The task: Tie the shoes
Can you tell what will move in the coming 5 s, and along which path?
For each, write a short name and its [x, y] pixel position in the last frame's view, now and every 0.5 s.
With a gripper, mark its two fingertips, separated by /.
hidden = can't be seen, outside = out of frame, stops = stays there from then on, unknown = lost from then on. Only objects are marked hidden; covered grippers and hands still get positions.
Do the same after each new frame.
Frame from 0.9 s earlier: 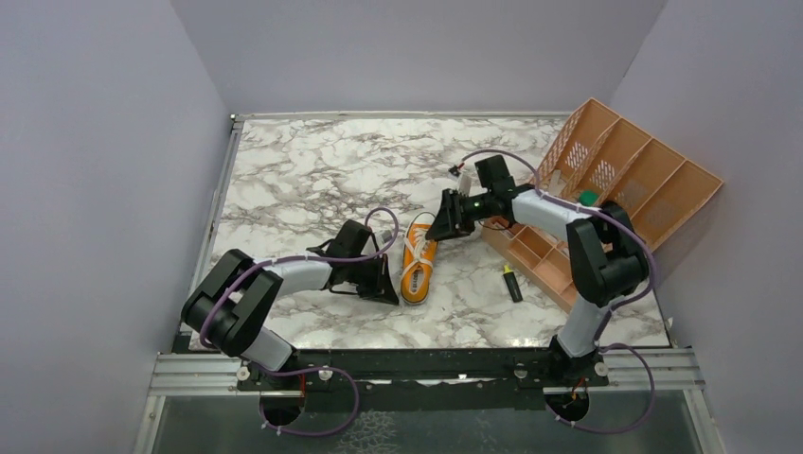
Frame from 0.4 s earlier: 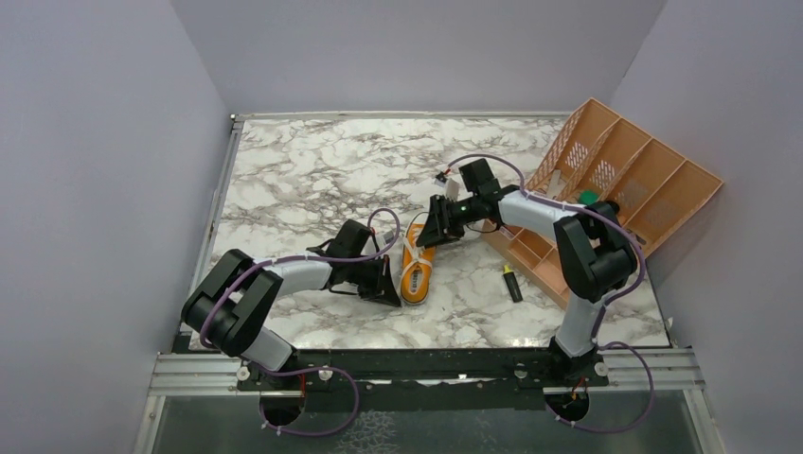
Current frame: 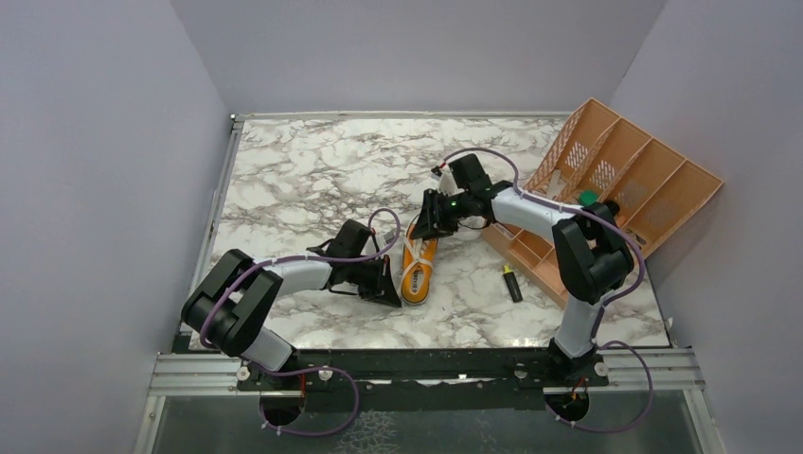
orange sneaker with white laces: [419, 260] [419, 260] [419, 260] [420, 260] [420, 260] [419, 260] [417, 258] [382, 202] [371, 176] stops
robot's left gripper: [401, 304]/[401, 304] [401, 304]/[401, 304] [396, 304]/[396, 304] [394, 303]/[394, 303] [383, 300]/[395, 299] [365, 270]/[392, 270] [368, 258]/[395, 257] [368, 254]/[395, 252] [356, 202]/[389, 203] [315, 123]/[360, 125] [302, 123]/[348, 123]
robot's right gripper: [411, 237]/[419, 239] [417, 240]/[419, 241] [437, 236]/[437, 236] [442, 235]/[443, 235] [434, 228]/[451, 226] [426, 265]/[450, 266] [414, 264]/[428, 270] [377, 214]/[388, 219] [408, 179]/[436, 183] [543, 147]/[588, 143] [566, 147]/[613, 149]

